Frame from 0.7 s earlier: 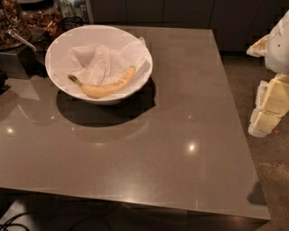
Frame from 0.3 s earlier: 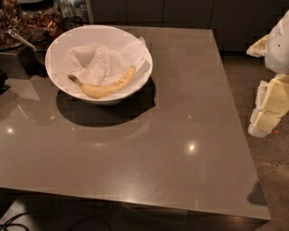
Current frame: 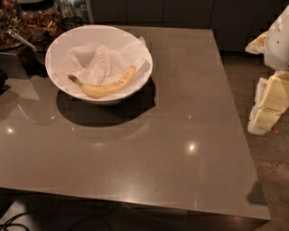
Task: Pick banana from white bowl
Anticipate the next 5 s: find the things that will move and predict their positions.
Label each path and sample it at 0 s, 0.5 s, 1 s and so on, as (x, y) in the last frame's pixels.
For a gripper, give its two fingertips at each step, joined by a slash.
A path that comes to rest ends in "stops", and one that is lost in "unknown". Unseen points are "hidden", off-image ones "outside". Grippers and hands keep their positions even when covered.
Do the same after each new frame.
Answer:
robot gripper: (256, 132)/(246, 50) (239, 116)/(226, 43) (220, 104)/(206, 34) (201, 94)/(186, 26) (182, 83)/(166, 17) (167, 75)/(149, 12) (151, 72)/(137, 12) (131, 71)/(121, 17) (121, 74)/(112, 27) (115, 80)/(108, 37) (112, 85)/(105, 46)

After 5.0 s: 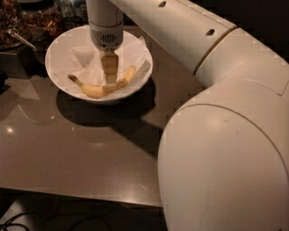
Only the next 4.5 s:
yellow banana: (106, 88) (106, 88) (106, 88) (108, 86) (111, 85) (113, 82) (114, 77) (117, 73) (122, 72) (125, 71)
robot gripper: (112, 85)/(105, 46) (111, 90)/(105, 55) (111, 95)/(105, 63) (114, 94)/(109, 69) (117, 93)/(114, 75) (120, 91)/(117, 77) (121, 88)/(118, 74) (124, 86)/(121, 73) (131, 88)/(127, 74) (135, 89)/(131, 75)

